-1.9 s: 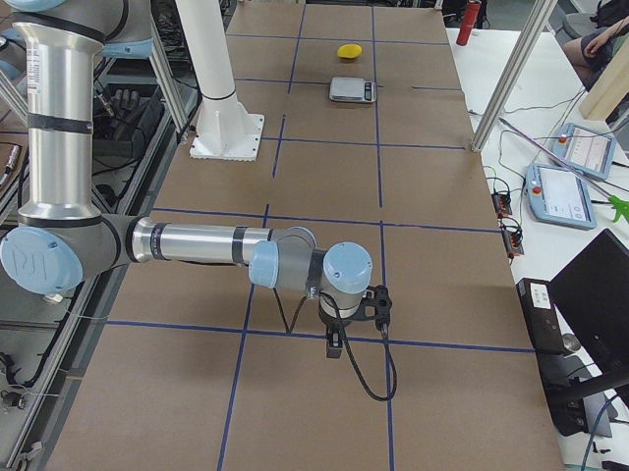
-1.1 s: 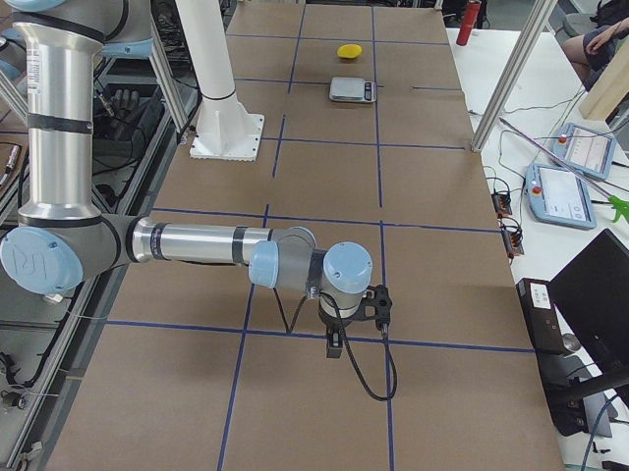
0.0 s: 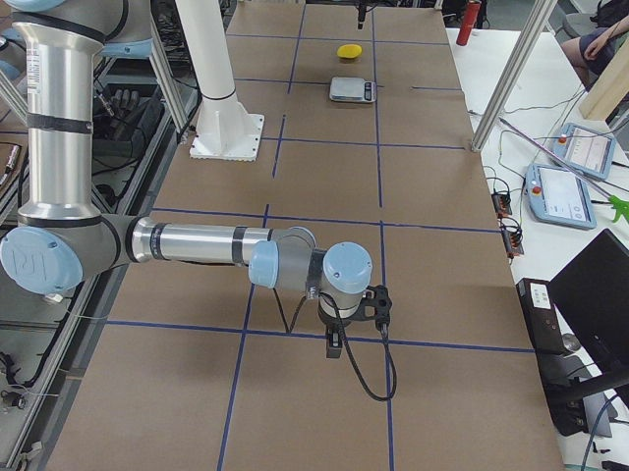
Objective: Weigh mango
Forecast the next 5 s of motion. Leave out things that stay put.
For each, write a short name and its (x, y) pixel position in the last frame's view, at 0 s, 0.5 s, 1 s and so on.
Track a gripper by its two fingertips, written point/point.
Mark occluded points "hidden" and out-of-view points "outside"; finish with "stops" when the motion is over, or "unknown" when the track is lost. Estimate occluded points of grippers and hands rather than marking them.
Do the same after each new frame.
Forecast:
yellow mango: (349, 51) (349, 51) (349, 51) (349, 51) (351, 51) (352, 50) (356, 49) (355, 66) (350, 75) (344, 82) (346, 82)
right gripper: (360, 28)/(360, 23) (357, 36)/(357, 30) (354, 44)/(355, 38) (351, 52)/(352, 46) (350, 54)/(351, 48) (349, 56)/(350, 50) (351, 57)/(352, 50) (350, 74)/(351, 66) (344, 82)/(346, 75) (338, 89)/(340, 82) (339, 89)/(341, 82)

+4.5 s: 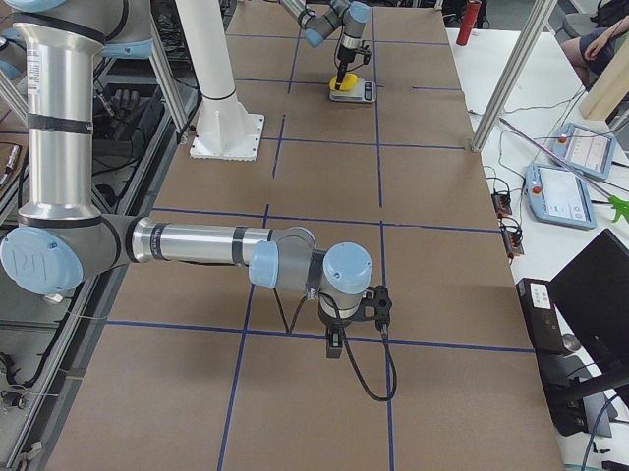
right gripper: (337, 89)/(339, 82) (340, 89)/(342, 82) (342, 89)/(344, 81) (346, 83)/(348, 75) (354, 61)/(355, 54) (362, 39)/(363, 32) outside outside outside outside outside

